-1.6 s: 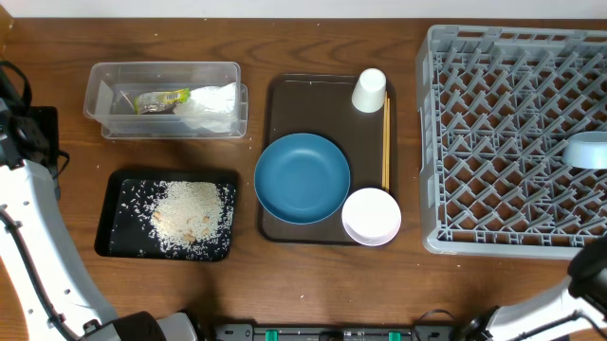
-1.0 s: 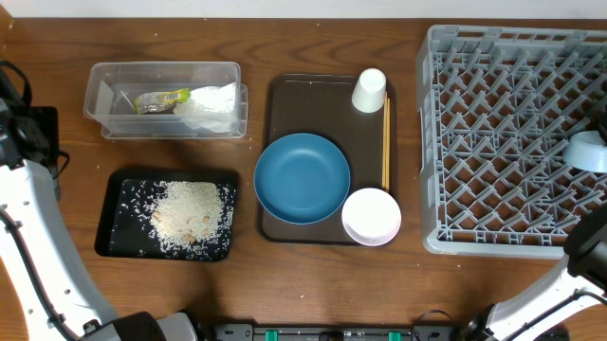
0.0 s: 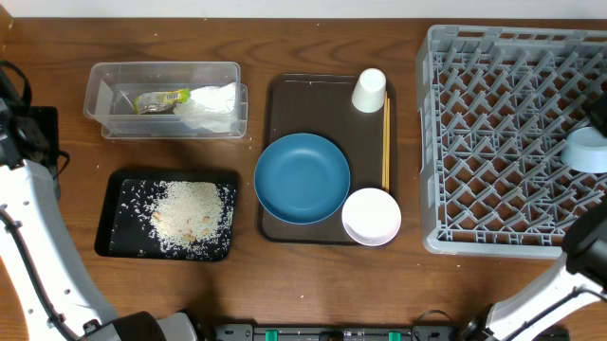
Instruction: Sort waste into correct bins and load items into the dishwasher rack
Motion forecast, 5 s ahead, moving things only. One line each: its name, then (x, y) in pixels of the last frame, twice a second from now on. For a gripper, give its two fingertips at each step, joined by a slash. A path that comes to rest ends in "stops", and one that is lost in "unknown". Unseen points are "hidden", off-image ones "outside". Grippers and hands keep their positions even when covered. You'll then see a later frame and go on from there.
pink bowl: (371, 217) (371, 217) (371, 217) (371, 217) (371, 217) (371, 217) (370, 219) (402, 174) (485, 105) (560, 46) (566, 68)
robot's right gripper: (594, 123)/(594, 123) outside outside (421, 104)/(449, 112) (331, 198)/(369, 179) (334, 240)/(356, 228) (348, 241)/(351, 240) (373, 196)/(373, 196) (493, 62)/(493, 62) (544, 37)/(544, 37) (566, 61)/(566, 61)

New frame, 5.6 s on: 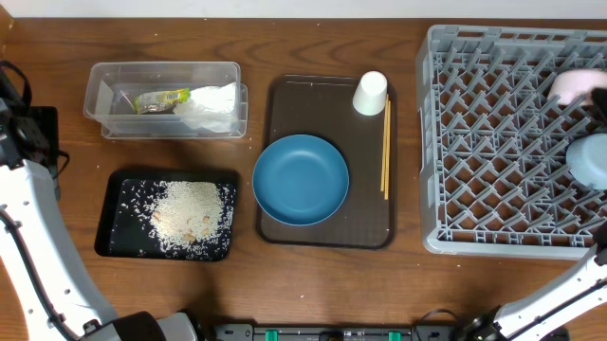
pink bowl: (579, 88) (576, 103) (576, 103) (565, 114) stops
wooden chopstick: (384, 143) (384, 143) (384, 143) (384, 143) (384, 143) (384, 143) (384, 143) (384, 143) (381, 141) (375, 143) (394, 109)
white cup: (370, 94) (370, 94) (370, 94) (370, 94) (370, 94) (370, 94) (370, 94) (370, 94) (369, 93) (353, 94) (347, 95)
robot's right gripper: (597, 87)/(596, 91) outside (598, 66)/(600, 68) (585, 98)/(585, 98) (586, 67)/(594, 73) (425, 65)/(454, 73) (364, 112)/(387, 110) (368, 146)/(386, 146) (368, 146)/(385, 146) (373, 150)/(376, 150) (390, 116)/(390, 116)

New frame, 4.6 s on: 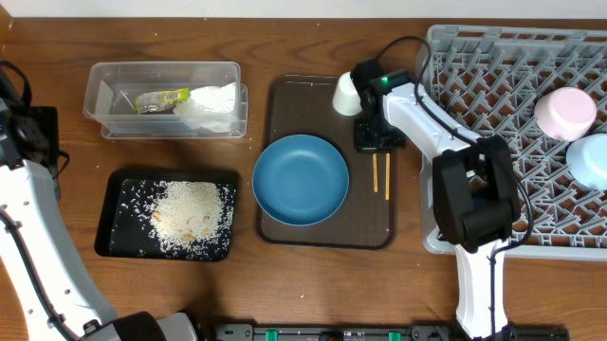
wooden chopstick: (374, 143) (399, 100) (457, 61) (450, 86) (443, 112) (442, 117) stops
wooden chopstick: (388, 151) (388, 151) (388, 151) (388, 151) (388, 151) (388, 151) (388, 151) (387, 151) (385, 151) (408, 128) (436, 99)
robot's right gripper: (375, 152)/(377, 152) (406, 103)/(406, 103) (454, 71)/(454, 71) (420, 97)/(443, 96) (356, 129)/(377, 125) (367, 149)/(386, 148) (375, 144)/(394, 144) (374, 149)/(392, 150) (376, 153)/(387, 154) (382, 156)/(382, 156) (440, 83)/(440, 83)

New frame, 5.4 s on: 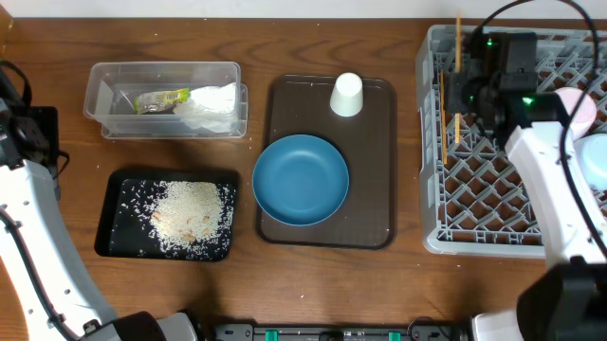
wooden chopstick: (457, 78) (442, 116) (442, 119) (442, 119) (442, 119) (442, 119) (442, 119) (442, 119) hidden (442, 119) (442, 119)
white cup: (346, 95) (346, 95) (346, 95) (346, 95) (346, 95) (345, 95) (344, 96) (345, 95) (358, 78) hidden hidden
robot's right gripper: (455, 84)/(456, 84) (435, 102)/(449, 102) (365, 91)/(398, 87) (359, 82)/(404, 77) (322, 59)/(367, 50) (324, 88)/(363, 82) (330, 91)/(364, 86) (335, 97)/(362, 93) (339, 89)/(365, 85) (487, 6)/(518, 14) outside

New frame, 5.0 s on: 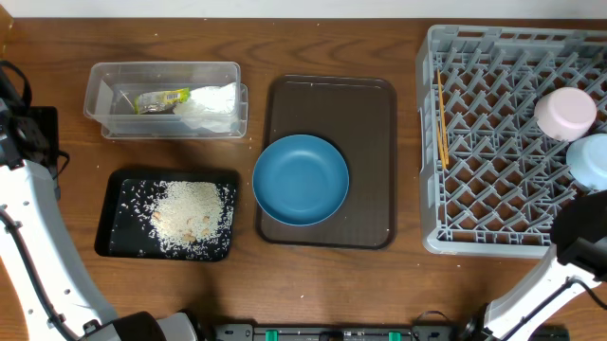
white cup: hidden (605, 107) (605, 114) (605, 119) (605, 119) (605, 119) (605, 119) (601, 123) stops

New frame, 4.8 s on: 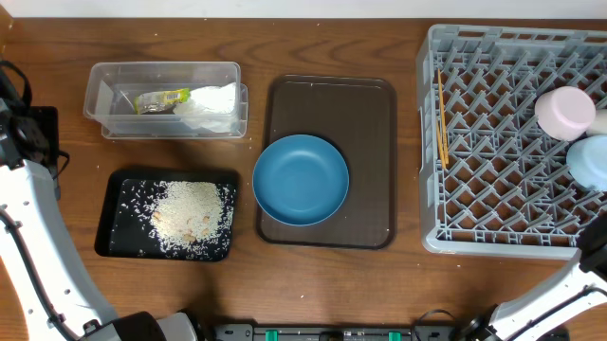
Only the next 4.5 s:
dark blue plate: (301, 180) (301, 180) (301, 180) (301, 180) (301, 180) (301, 180) (301, 180) (301, 180) (366, 133) (432, 85)
robot's right gripper: outside outside outside (483, 33)/(497, 42) (312, 95)/(345, 87) (252, 235)/(270, 192) (262, 224)/(274, 200) (271, 221)/(275, 213) (271, 193)/(271, 193) (379, 81)/(379, 81)

